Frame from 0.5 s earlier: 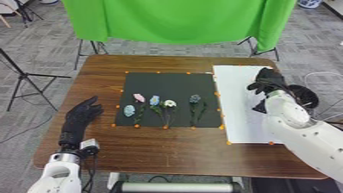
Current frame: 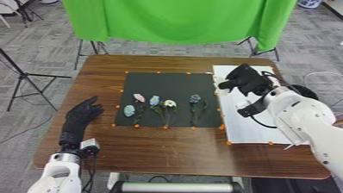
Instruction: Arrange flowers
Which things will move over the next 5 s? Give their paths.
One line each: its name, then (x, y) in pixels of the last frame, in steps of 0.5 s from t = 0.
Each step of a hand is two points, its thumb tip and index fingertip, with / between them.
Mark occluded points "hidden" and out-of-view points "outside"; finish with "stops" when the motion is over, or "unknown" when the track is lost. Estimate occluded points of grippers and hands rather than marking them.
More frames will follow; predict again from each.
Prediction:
large white flower: (222, 87) (216, 96) (210, 104) (208, 108) (207, 109) (206, 109) (208, 110) (213, 110) stops
left robot hand: (103, 110)/(97, 97) (103, 110)/(97, 97) (103, 110)/(97, 97) (103, 110)/(98, 97) (104, 110)/(98, 97) (104, 110)/(99, 97) (104, 109)/(99, 97) (104, 109)/(99, 97) (104, 106)/(99, 94) (104, 98)/(99, 87) (104, 93)/(98, 83)
right robot hand: (227, 91)/(219, 86) (221, 99)/(213, 95) (215, 107)/(207, 105) (213, 110)/(205, 109) (211, 111)/(206, 108) (205, 109)/(207, 101) (208, 104)/(208, 96) (212, 93)/(214, 82) (246, 84)/(238, 69) (325, 77)/(288, 58) (324, 75)/(282, 59)

